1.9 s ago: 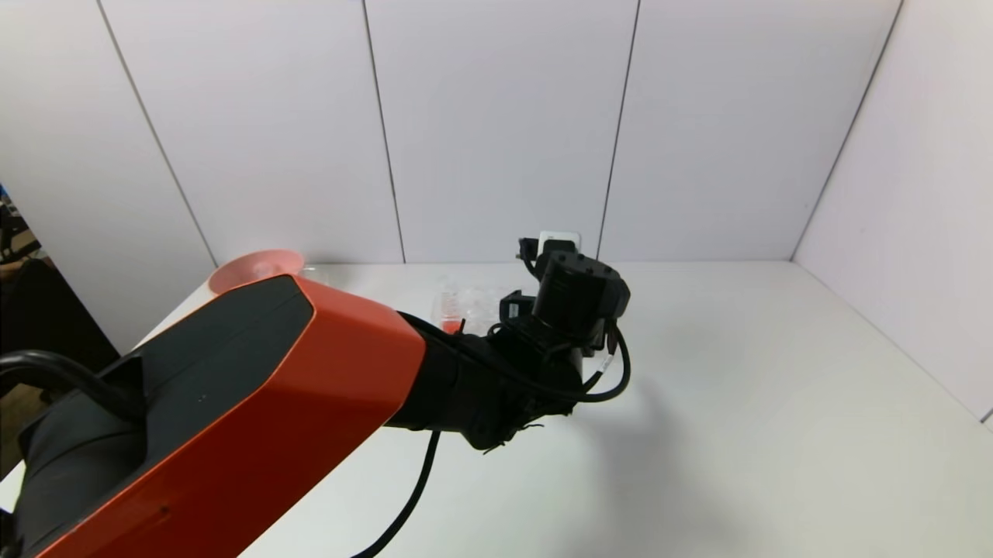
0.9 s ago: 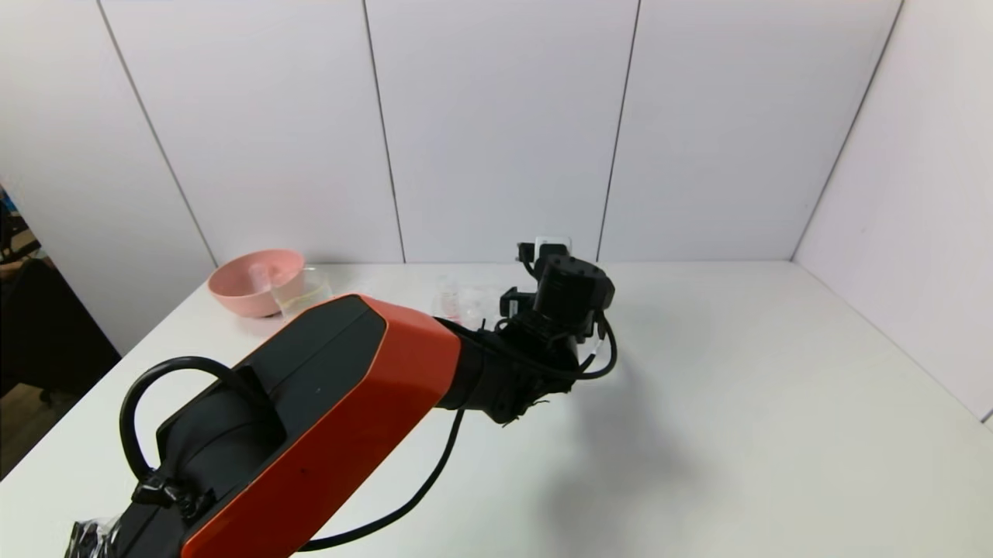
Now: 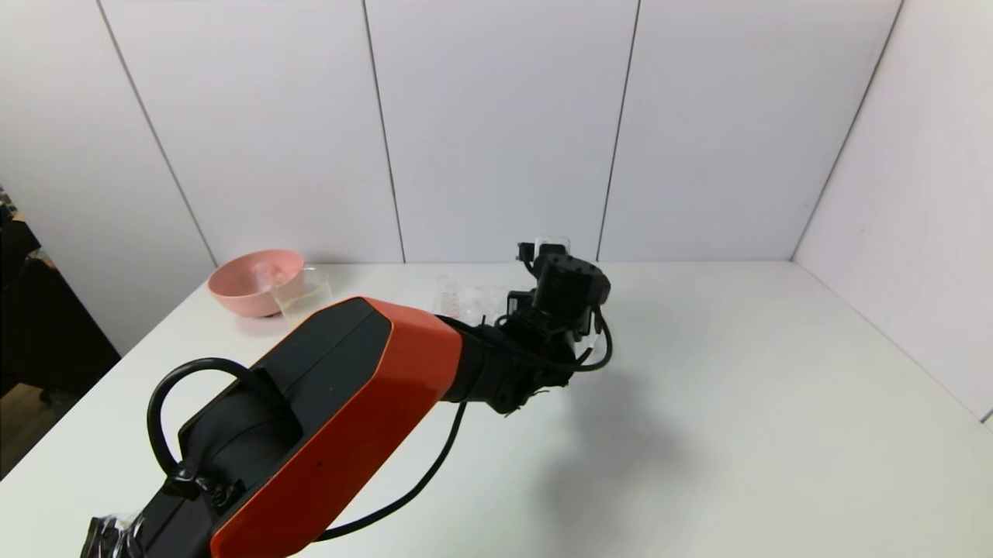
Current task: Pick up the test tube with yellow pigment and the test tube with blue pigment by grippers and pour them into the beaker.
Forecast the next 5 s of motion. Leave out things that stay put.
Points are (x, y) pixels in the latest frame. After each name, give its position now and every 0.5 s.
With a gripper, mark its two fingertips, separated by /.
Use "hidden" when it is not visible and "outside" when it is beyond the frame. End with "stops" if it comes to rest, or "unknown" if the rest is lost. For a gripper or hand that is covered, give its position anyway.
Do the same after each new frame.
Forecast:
test tube with blue pigment: hidden hidden hidden hidden hidden hidden (402, 158) (282, 158) (200, 165) (171, 177) (175, 187)
robot's left gripper: (538, 286)/(565, 287) (546, 282)/(563, 283) (548, 267)/(565, 268) (552, 243)/(570, 244) (549, 212)/(568, 213) (512, 153)/(534, 153) (386, 124)/(408, 124) (258, 128)/(280, 127) (186, 142)/(208, 140) (162, 156)/(183, 156) (177, 171)/(194, 173)

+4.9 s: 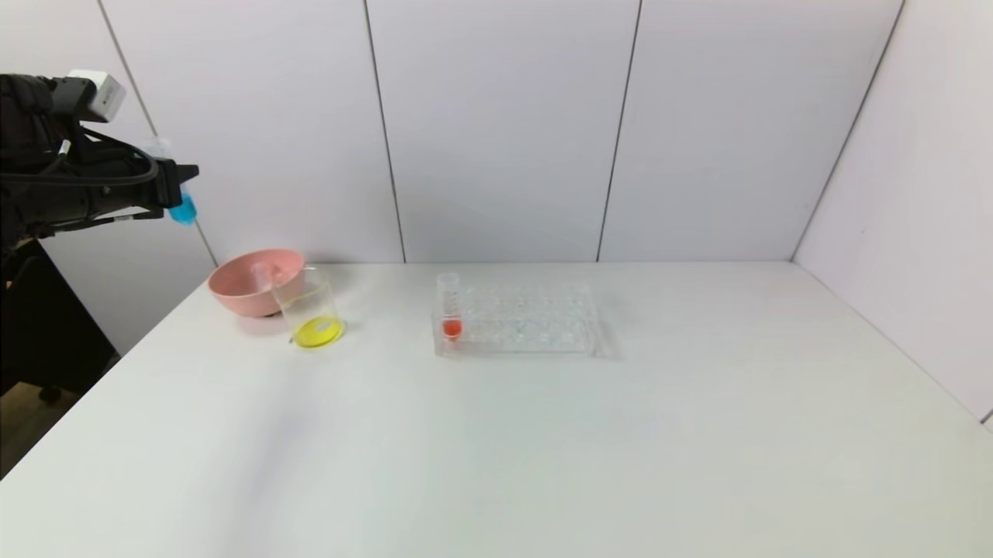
test tube with blue pigment: (171, 183) (186, 198) (203, 209) (196, 232) (188, 255) (187, 270) (196, 268) (211, 269) (220, 269) (222, 267) (229, 262)
robot's left gripper: (170, 161)/(189, 163) (192, 176)/(208, 181) (218, 194)/(228, 203) (215, 232)/(223, 242) (194, 251)/(199, 264) (209, 256)/(213, 269) (218, 257)/(218, 272) (231, 257)/(232, 272) (238, 255)/(240, 270) (236, 252)/(237, 268) (241, 247)/(242, 262)

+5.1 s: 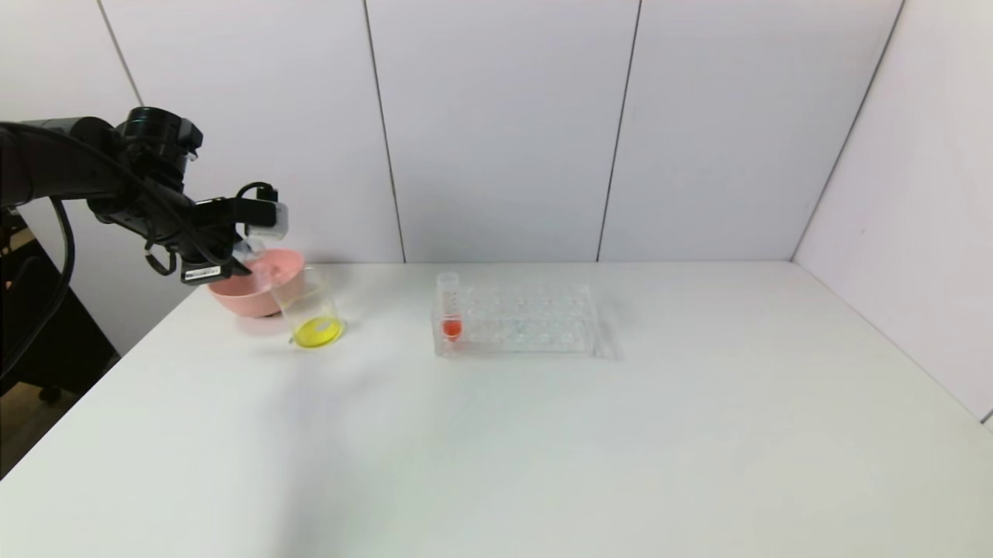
test tube with blue pigment: (231, 260) (237, 262) (246, 267) (248, 269) (248, 270) (245, 272) (241, 275) (239, 277) (233, 282) stops
robot's left gripper: (245, 246)/(246, 261) (249, 244)/(250, 259) (256, 248)/(256, 263) (257, 246)/(256, 262) (257, 247)/(256, 263) (256, 252)/(256, 267) (257, 260)/(258, 276) (256, 264)/(256, 279) (252, 273)/(252, 288) (245, 276)/(246, 291) (243, 277)/(243, 293)

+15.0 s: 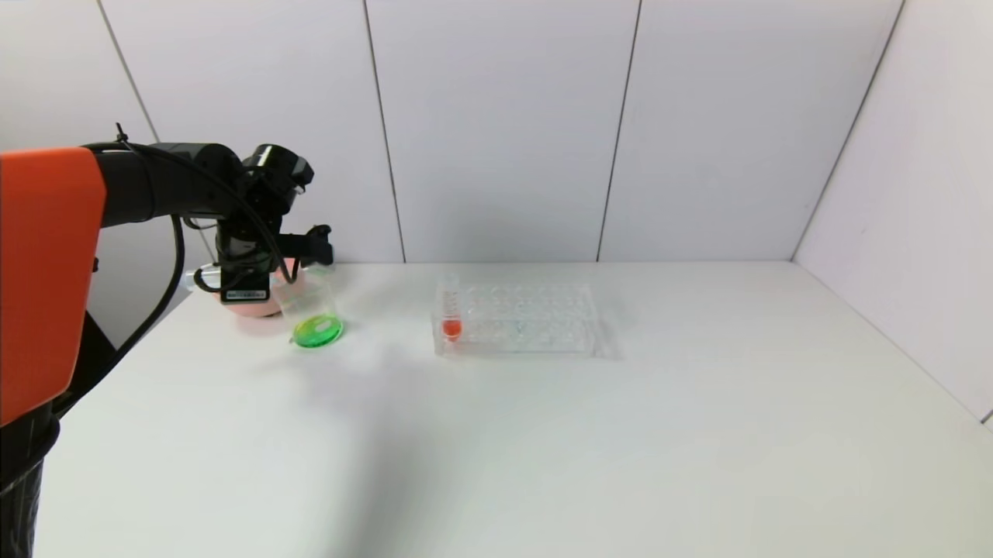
test tube with blue pigment: (237, 281) (237, 279) (240, 275) (240, 271) (244, 268) (265, 257) (254, 206) (235, 223) (236, 245) (237, 252) (251, 267)
robot's left gripper: (243, 264)/(244, 280) (242, 262)/(243, 279) (245, 257)/(245, 274) (243, 251)/(241, 268) (246, 250)/(245, 266) (271, 239)/(283, 251) (248, 185)/(266, 184) (224, 203)/(241, 200) (228, 228)/(244, 226) (232, 233)/(248, 231) (230, 236)/(256, 233)

